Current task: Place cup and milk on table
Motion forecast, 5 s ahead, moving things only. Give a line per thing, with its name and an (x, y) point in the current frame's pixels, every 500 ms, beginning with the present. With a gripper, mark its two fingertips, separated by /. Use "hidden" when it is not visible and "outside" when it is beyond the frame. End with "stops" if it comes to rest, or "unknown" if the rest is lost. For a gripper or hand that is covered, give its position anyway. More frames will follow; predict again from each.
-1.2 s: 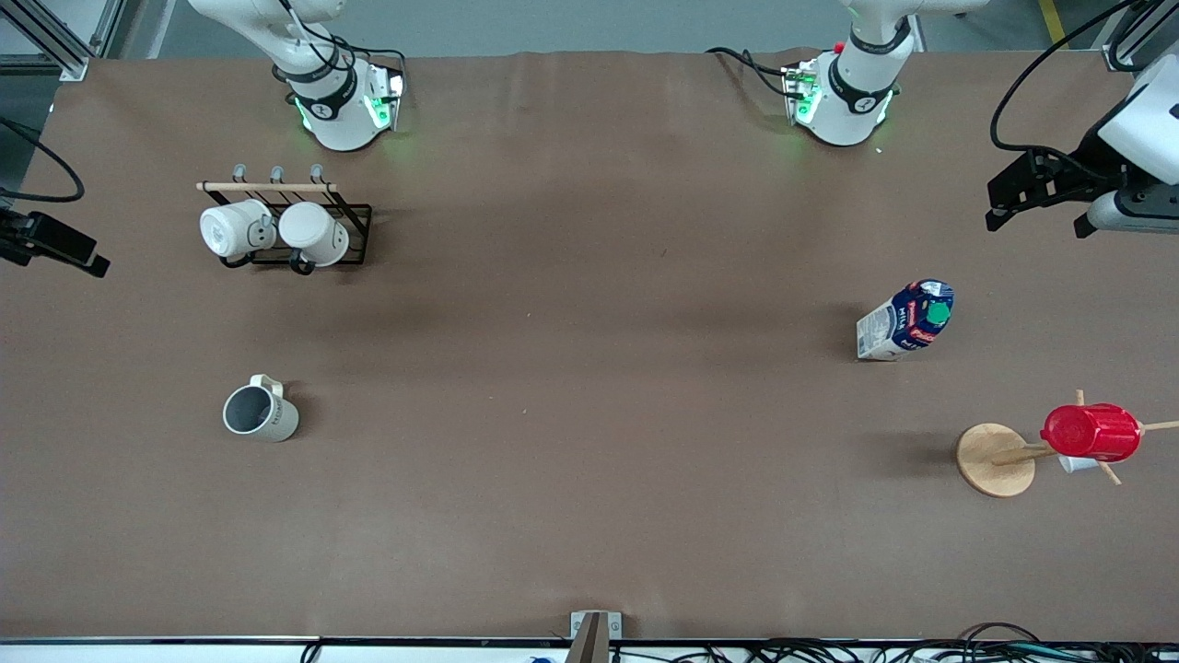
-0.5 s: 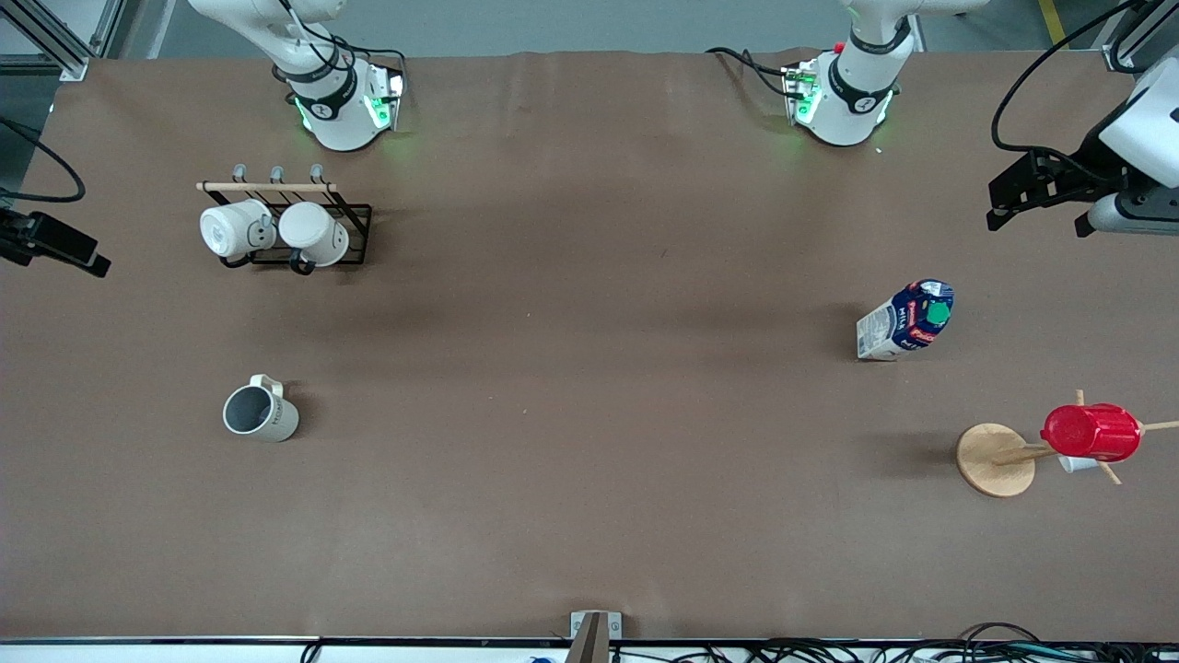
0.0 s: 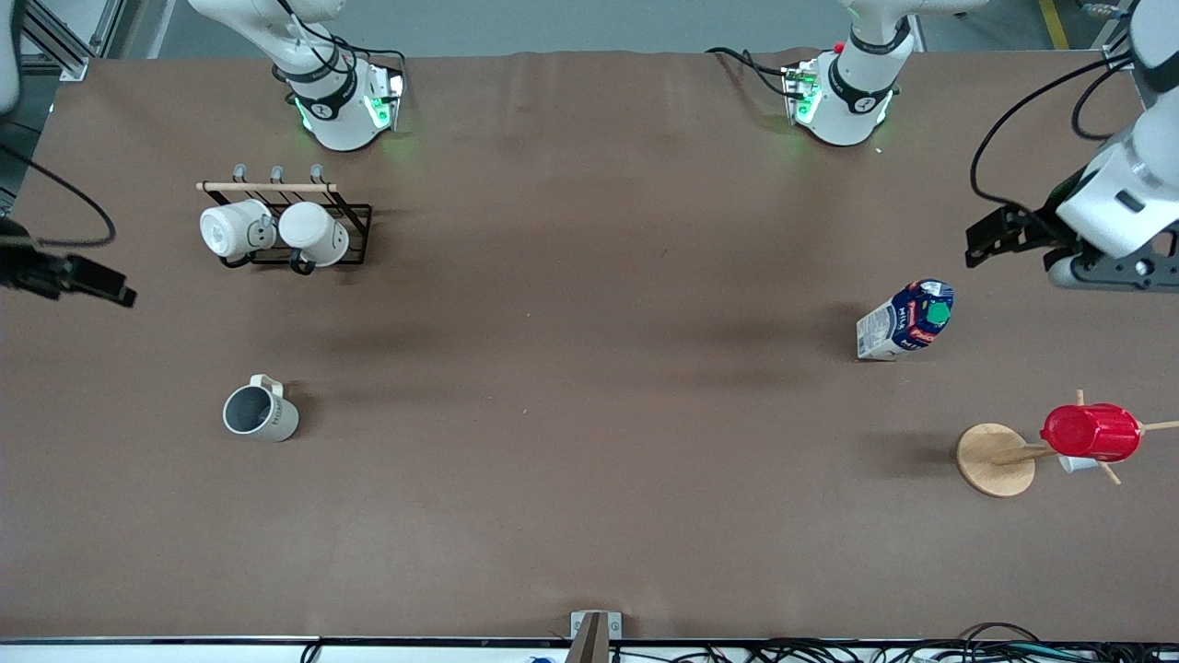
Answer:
grey mug: (260, 409) (260, 409) (260, 409) (260, 409) (262, 408) (322, 392) (468, 358) (569, 340) (582, 342) stops
blue and white milk carton: (905, 322) (905, 322) (905, 322) (905, 322) (916, 324) (923, 332) (891, 341) (807, 333) (724, 325) (683, 331) (642, 336)
robot's left gripper: (971, 263)/(1042, 266) (927, 295)/(990, 298) (915, 311)/(972, 315) (906, 309)/(958, 313) (912, 309)/(938, 311) (929, 317)/(942, 317) (899, 321)/(908, 322) (809, 308)/(819, 310) (699, 299)/(709, 301) (655, 326)/(665, 327) (635, 321)/(644, 323)
robot's right gripper: (64, 295)/(132, 302) (158, 403)/(214, 403) (198, 424)/(248, 419) (219, 420)/(255, 416) (233, 422)/(235, 422) (270, 400)/(273, 400) (451, 350)/(453, 350) (557, 345)/(559, 345) (558, 342)/(560, 342) (558, 341)/(561, 341) (544, 341)/(575, 341)

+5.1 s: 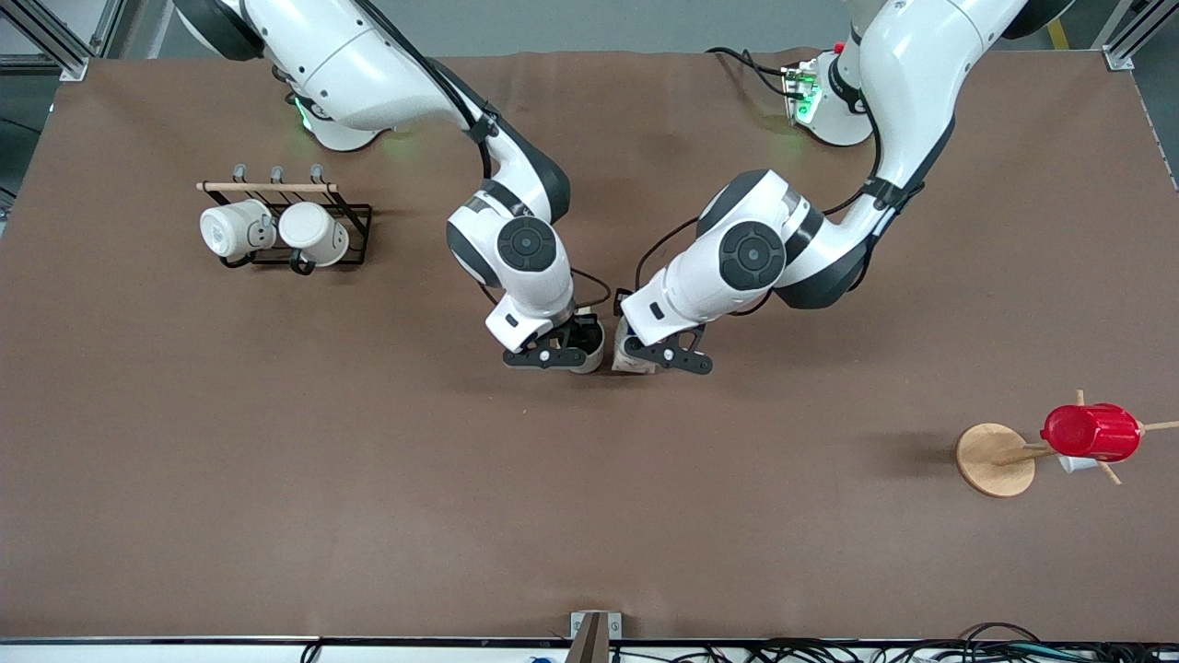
robot's left gripper: (633, 320)/(643, 322) (632, 320)/(643, 323) (629, 322)/(644, 326) (627, 320)/(641, 324) (625, 322)/(640, 326) (617, 320)/(641, 327) (604, 314)/(656, 330) (698, 306)/(760, 319) (879, 320)/(948, 323) (984, 245)/(1066, 248) (991, 211)/(1074, 213)
robot's right gripper: (541, 341)/(576, 341) (453, 352)/(510, 354) (259, 340)/(323, 358) (104, 295)/(171, 316) (69, 290)/(136, 301) (68, 277)/(139, 282) (73, 275)/(144, 279) (81, 274)/(153, 278) stops

